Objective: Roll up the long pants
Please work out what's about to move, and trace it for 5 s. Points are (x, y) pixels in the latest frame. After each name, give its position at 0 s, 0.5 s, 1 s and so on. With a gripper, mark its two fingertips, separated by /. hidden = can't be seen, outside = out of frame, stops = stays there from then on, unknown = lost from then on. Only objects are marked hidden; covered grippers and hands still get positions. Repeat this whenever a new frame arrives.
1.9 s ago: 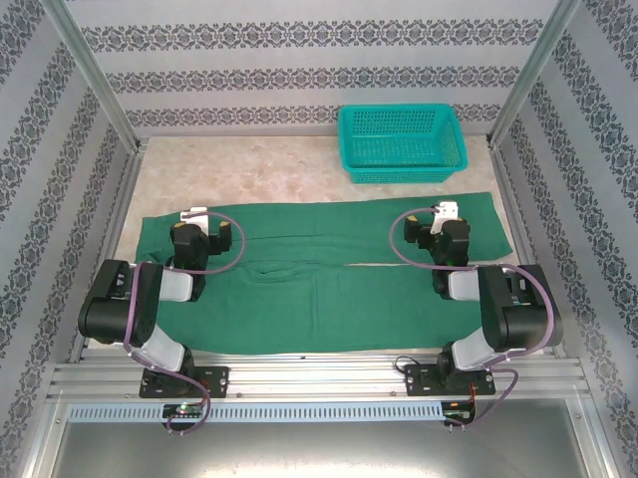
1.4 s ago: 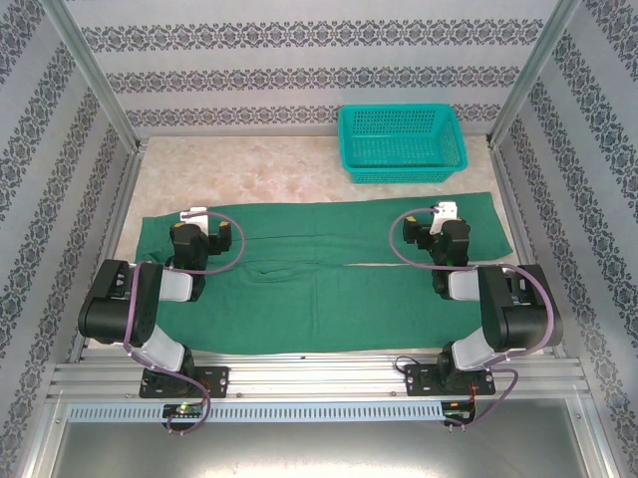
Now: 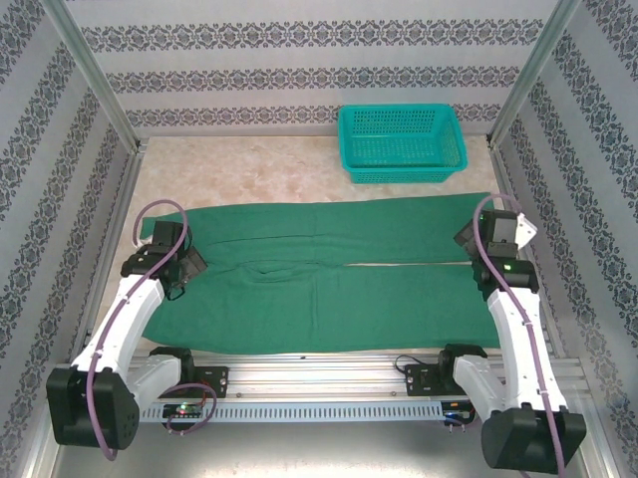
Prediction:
robot's left gripper: (159, 285)/(192, 264) (170, 302)/(203, 282) (167, 301)/(200, 279) (153, 288)/(185, 265) (153, 279)/(185, 262) (147, 321)/(177, 296) (155, 315)/(184, 289) (142, 278)/(167, 253) (152, 312)/(177, 285) (156, 304)/(180, 277) (152, 324)/(181, 297)
robot's right gripper: (473, 234)/(504, 261) (471, 262)/(497, 291) (472, 274)/(497, 304) (485, 276)/(508, 308) (492, 277)/(515, 310) (480, 295)/(501, 326) (464, 306)/(484, 337) (480, 257)/(501, 286) (475, 278)/(497, 309) (461, 275)/(485, 305) (452, 288)/(478, 317)

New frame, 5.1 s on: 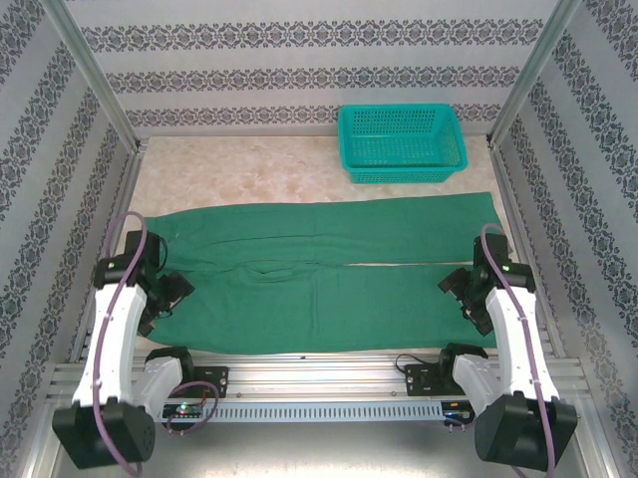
green long pants: (324, 277) (324, 277) (324, 277) (324, 274) (325, 266) (326, 258) stops
robot's left gripper: (155, 323)/(184, 297) (144, 305)/(171, 277) (169, 242)/(169, 242) (191, 245)/(191, 245) (194, 226)/(194, 225) (177, 223)/(184, 216) (150, 281)/(166, 261) (144, 299)/(165, 279) (169, 296)/(170, 295) (158, 292)/(158, 292) (158, 291)/(158, 291)
robot's right gripper: (450, 293)/(476, 322) (458, 292)/(478, 323) (466, 248)/(467, 249) (446, 246)/(446, 247) (442, 225)/(442, 226) (454, 222)/(456, 224) (442, 285)/(461, 311) (444, 299)/(464, 329) (449, 296)/(467, 327) (451, 305)/(470, 339) (456, 308)/(457, 309)

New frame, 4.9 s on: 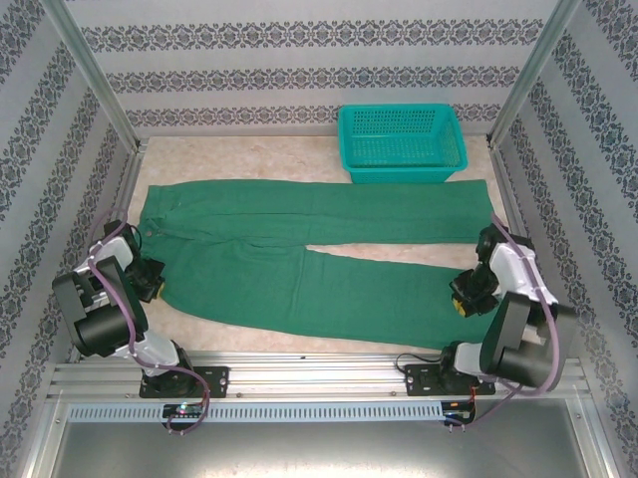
green long pants: (325, 259) (322, 259) (320, 257) (319, 251) (318, 249) (319, 249) (319, 247) (317, 247) (314, 242) (312, 225) (312, 215)
robot's left gripper: (159, 292)/(159, 292) (158, 290)/(158, 290) (158, 287)/(158, 287) (159, 284)/(159, 284) (158, 282)/(158, 282) (162, 276)/(162, 276) (162, 269)/(162, 268) (149, 276)/(149, 275) (140, 273)/(140, 273) (146, 229)/(146, 229) (152, 193)/(152, 193)
robot's right gripper: (459, 310)/(461, 312) (449, 307)/(449, 308) (448, 296)/(448, 297) (450, 276)/(450, 277) (466, 258)/(475, 267) (467, 303)/(486, 329) (459, 311)/(467, 323) (473, 303)/(474, 304) (481, 278)/(481, 279) (472, 216)/(472, 217) (462, 178)/(462, 179)

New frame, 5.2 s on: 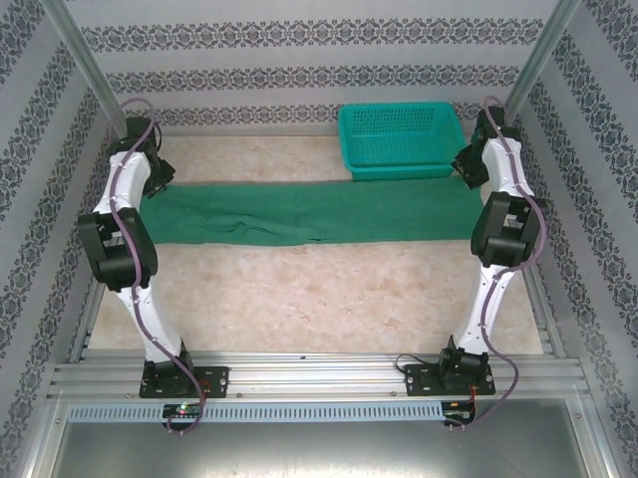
green long pants: (312, 212) (312, 214) (312, 214) (310, 228) (308, 243) (308, 247) (307, 247) (305, 252) stops
robot's left gripper: (152, 191)/(161, 183) (145, 202)/(160, 193) (170, 213)/(170, 213) (173, 244)/(173, 244) (168, 274)/(168, 274) (174, 245)/(174, 245) (180, 250)/(180, 250) (177, 254)/(177, 254) (161, 255)/(168, 251) (189, 241)/(200, 235) (200, 246)/(208, 242)
robot's right gripper: (461, 172)/(469, 183) (452, 178)/(476, 199) (442, 222)/(442, 223) (437, 227)/(438, 228) (448, 264)/(449, 265) (438, 241)/(438, 241) (435, 228)/(436, 229) (447, 254)/(448, 255) (462, 258)/(462, 259) (427, 240)/(427, 241) (416, 230)/(417, 230)

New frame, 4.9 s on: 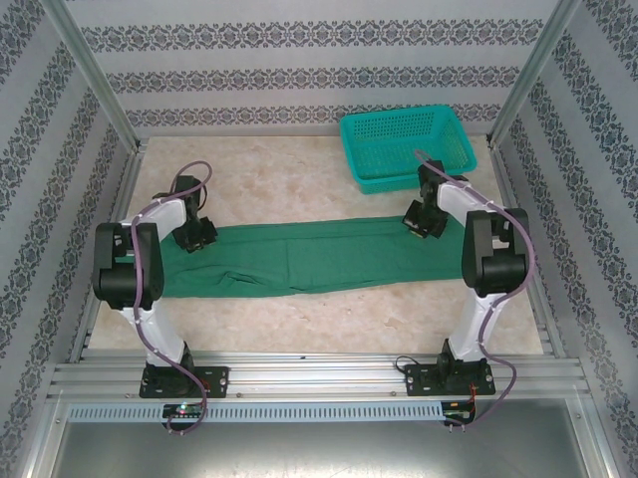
green long pants: (303, 256) (303, 254) (303, 252) (303, 251) (310, 246) (307, 248) (317, 254) (273, 253) (248, 251) (245, 253) (252, 252)
robot's left gripper: (200, 247)/(209, 243) (197, 232)/(205, 229) (189, 210)/(200, 206) (194, 258)/(210, 252) (216, 236)/(232, 231) (196, 254)/(213, 247) (189, 248)/(206, 240) (177, 238)/(191, 227) (166, 236)/(179, 222) (196, 244)/(212, 231) (207, 243)/(221, 231)
robot's right gripper: (417, 233)/(417, 233) (414, 222)/(414, 222) (419, 212)/(420, 213) (464, 233)/(490, 257) (461, 256)/(486, 280) (469, 264)/(483, 277) (490, 263)/(491, 264) (371, 211)/(373, 211) (238, 217)/(248, 215) (284, 233)/(318, 236) (280, 227)/(314, 231)

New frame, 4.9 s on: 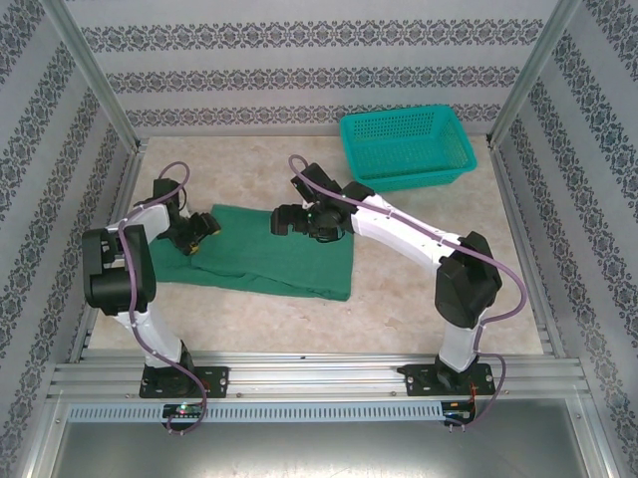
green long pants: (247, 252) (269, 250) (274, 252) (279, 254) (276, 255) (262, 254) (253, 253) stops
robot's left gripper: (201, 246)/(217, 233) (227, 239)/(237, 231) (245, 242)/(252, 236) (267, 245)/(267, 245) (252, 232)/(252, 231) (188, 227)/(189, 226) (159, 231)/(174, 222) (182, 231)/(184, 230) (192, 248)/(192, 248) (194, 246)/(194, 245) (198, 248)/(198, 247)
robot's right gripper: (279, 228)/(313, 232) (284, 230)/(317, 234) (312, 248)/(314, 248) (314, 253)/(314, 253) (318, 248)/(319, 248) (336, 235)/(337, 235) (329, 237)/(347, 241) (335, 227)/(353, 230) (338, 228)/(339, 228) (311, 234)/(311, 234) (340, 243)/(341, 243)

